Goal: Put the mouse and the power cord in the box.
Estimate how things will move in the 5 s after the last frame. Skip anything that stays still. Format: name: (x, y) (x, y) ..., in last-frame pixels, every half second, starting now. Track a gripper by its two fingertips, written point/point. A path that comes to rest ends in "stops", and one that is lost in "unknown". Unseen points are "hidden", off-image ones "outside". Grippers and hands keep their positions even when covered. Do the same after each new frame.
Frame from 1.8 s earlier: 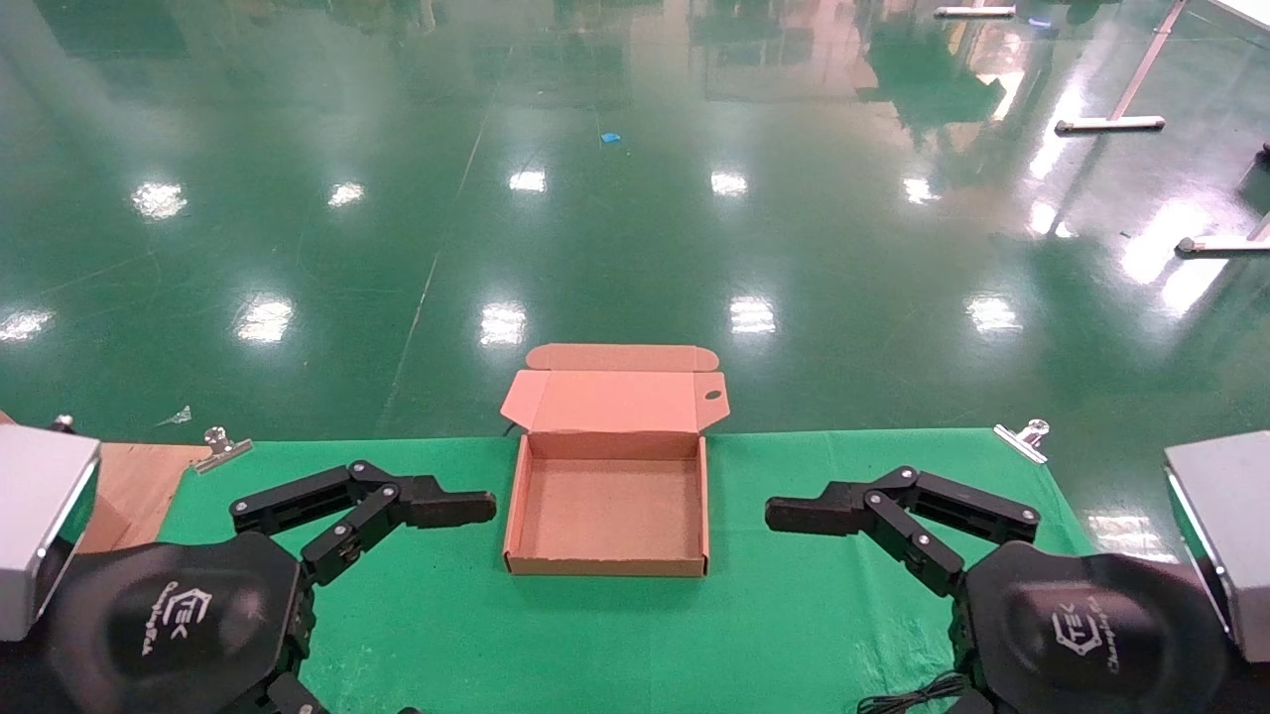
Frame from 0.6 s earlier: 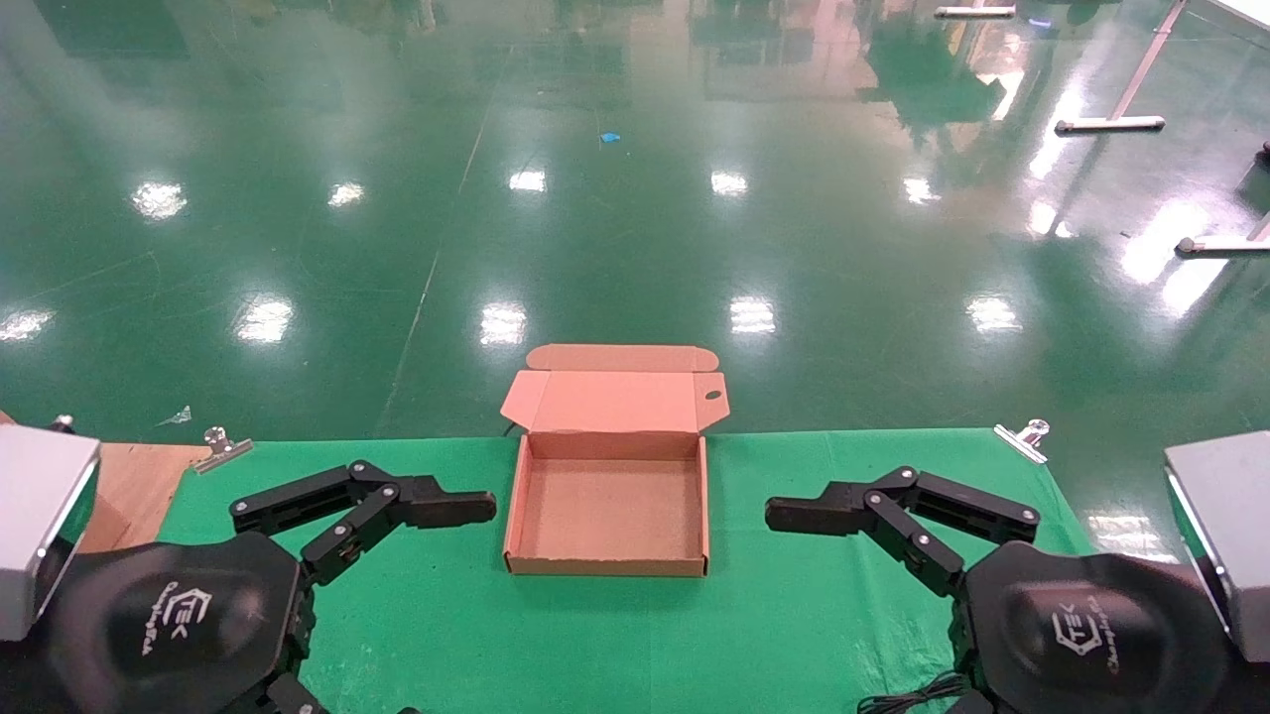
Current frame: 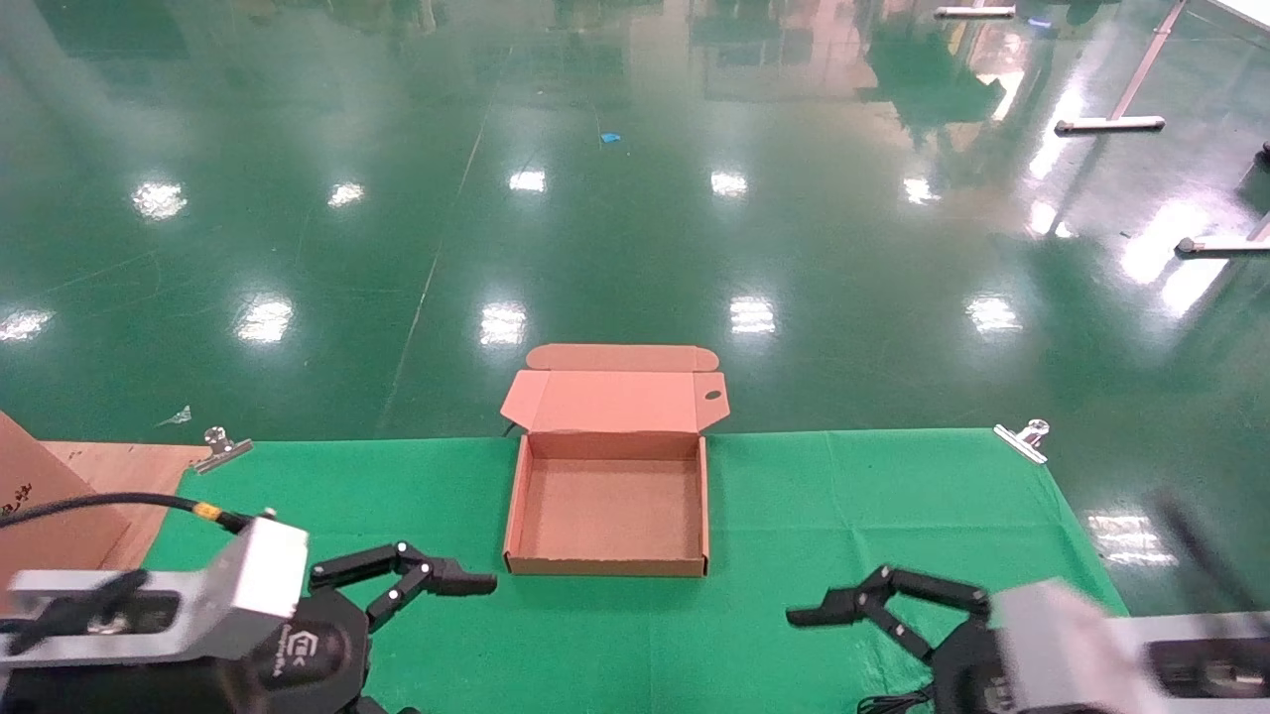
black bundled power cord: (389, 712) (389, 712) (389, 712) (389, 712) (389, 712) (389, 712) (389, 712) (389, 712) (368, 709) (393, 603) (467, 459)
black wired mouse: (956, 702) (956, 702) (956, 702) (956, 702) (956, 702) (956, 702) (959, 704) (966, 708) (959, 697) (899, 546) (785, 409)
robot's left gripper: outside/(490, 596) outside/(417, 654) outside/(360, 682) outside/(350, 687) outside/(347, 679) outside/(339, 682) outside/(335, 699) outside outside/(334, 712) (379, 615)/(384, 597) (471, 452)/(475, 436)
robot's right gripper: outside/(800, 659) outside/(867, 685) outside/(918, 680) outside/(918, 677) outside/(914, 662) outside/(922, 647) outside/(931, 662) outside/(938, 702) (940, 705)/(936, 696) (879, 563)/(877, 557) (768, 393)/(766, 388)

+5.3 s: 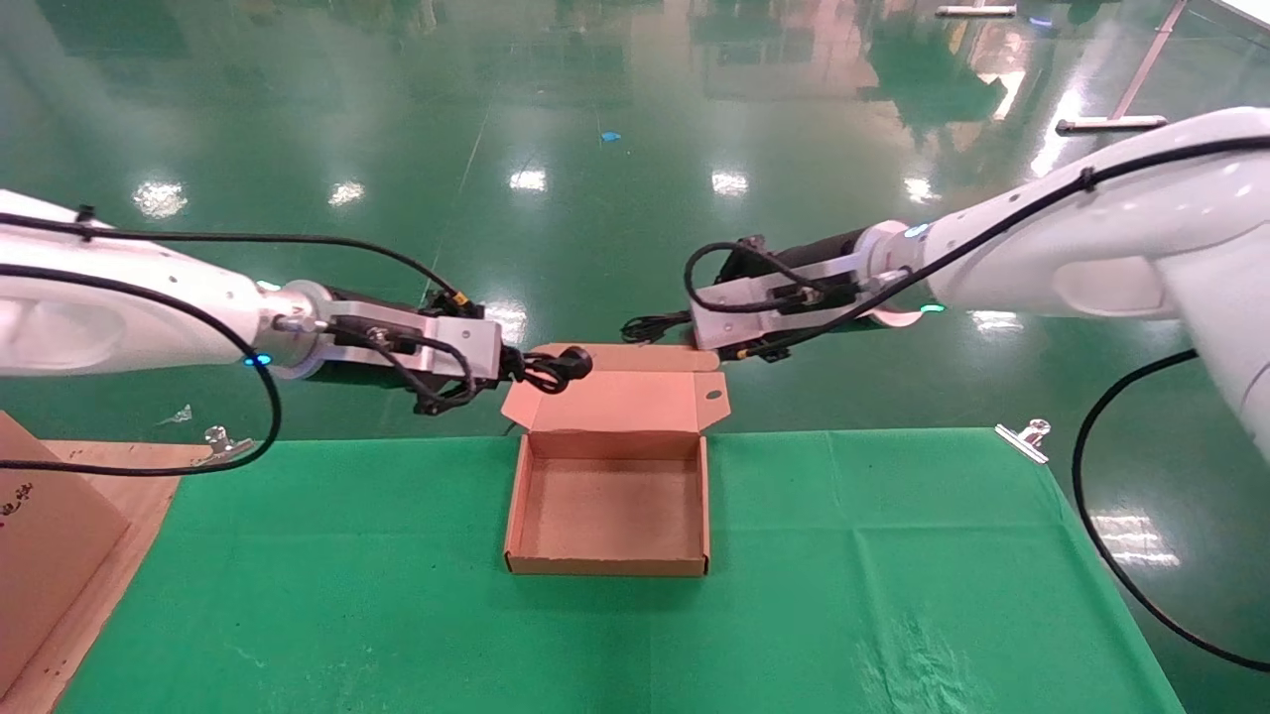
black bundled power cord: (516, 371) (551, 391) (610, 430) (626, 464) (625, 491) (622, 489) (617, 516) stops
black wired mouse: (710, 333) (697, 346) (729, 355) (759, 380) (772, 406) (794, 411) (759, 415) (656, 416) (615, 472) (639, 504) (649, 508)
robot's left gripper: (496, 392)/(499, 377) (537, 397)/(540, 382) (606, 435)/(610, 421) (636, 499)/(639, 486) (620, 497)/(624, 484) (621, 491)/(625, 476) (620, 486)/(625, 456) (541, 457)/(531, 401) (470, 441)/(444, 373) (460, 440)/(431, 371) (462, 440)/(434, 371)
robot's right gripper: (718, 349)/(716, 344) (699, 342)/(697, 337) (730, 339)/(729, 334) (755, 364)/(754, 359) (764, 385)/(763, 381) (775, 394)/(773, 389) (754, 397)/(753, 392) (659, 399)/(657, 394) (613, 458)/(611, 454) (628, 501)/(625, 495) (631, 504)/(622, 485)

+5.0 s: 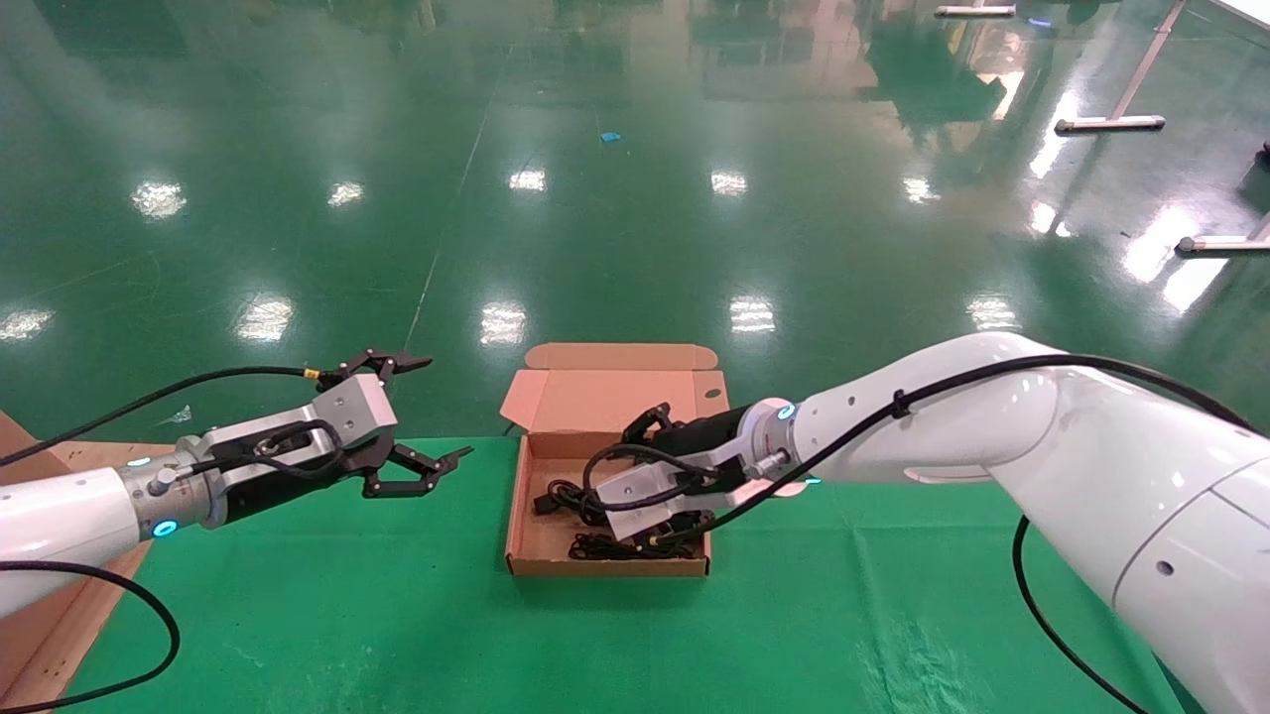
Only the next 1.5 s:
robot's left gripper: (462, 440)/(434, 371) (471, 437)/(440, 367) (498, 424)/(460, 350) (509, 433)/(469, 346)
robot's right gripper: (631, 504)/(622, 485) (636, 525)/(616, 476) (610, 586)/(605, 504) (610, 610)/(624, 509)

